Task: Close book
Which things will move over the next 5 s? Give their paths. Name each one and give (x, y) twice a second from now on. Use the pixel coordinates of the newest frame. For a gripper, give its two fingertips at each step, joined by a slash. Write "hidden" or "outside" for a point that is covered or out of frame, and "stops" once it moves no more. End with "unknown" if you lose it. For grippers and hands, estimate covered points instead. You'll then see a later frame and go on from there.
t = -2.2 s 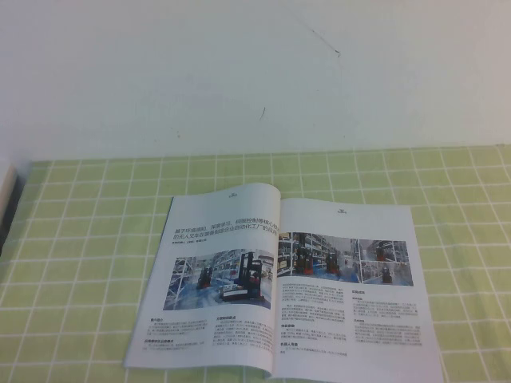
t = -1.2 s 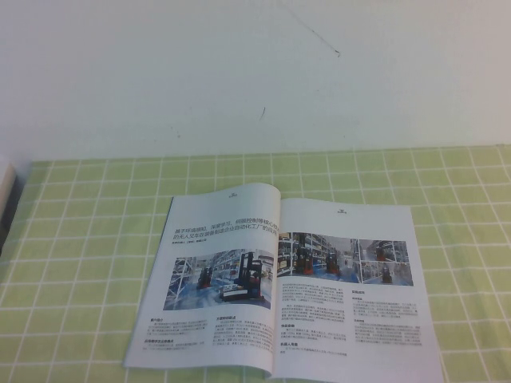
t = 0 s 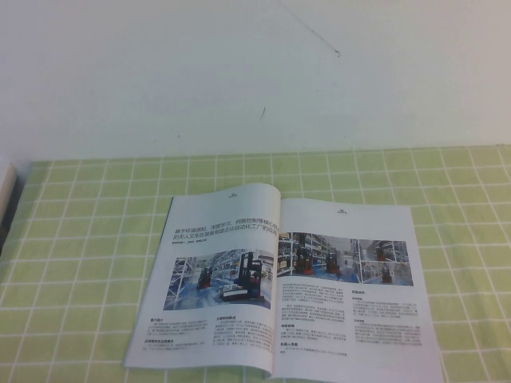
left gripper: outside outside outside outside outside outside outside outside (169, 228)/(164, 242) (175, 253)/(156, 267) (170, 242)/(143, 262)

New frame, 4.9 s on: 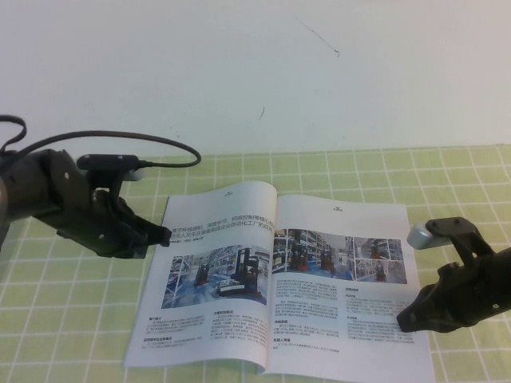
magazine: (278, 282) (278, 282) (278, 282) (292, 284) (328, 287) (346, 289) stops
left gripper: (170, 236)/(145, 254) (177, 259)/(149, 282) (187, 266)/(168, 281) (214, 265)/(208, 272) (296, 268)/(290, 275) (296, 229)/(287, 238) (101, 120)/(93, 140) (94, 211)/(96, 226) (140, 222)/(150, 230) (137, 232)/(148, 240) (131, 255)/(142, 264)
right gripper: (398, 318)/(402, 330) (398, 318)/(402, 330) (398, 318)/(402, 330) (398, 318)/(402, 330) (398, 318)/(402, 330) (435, 264)/(448, 279) outside outside outside outside outside

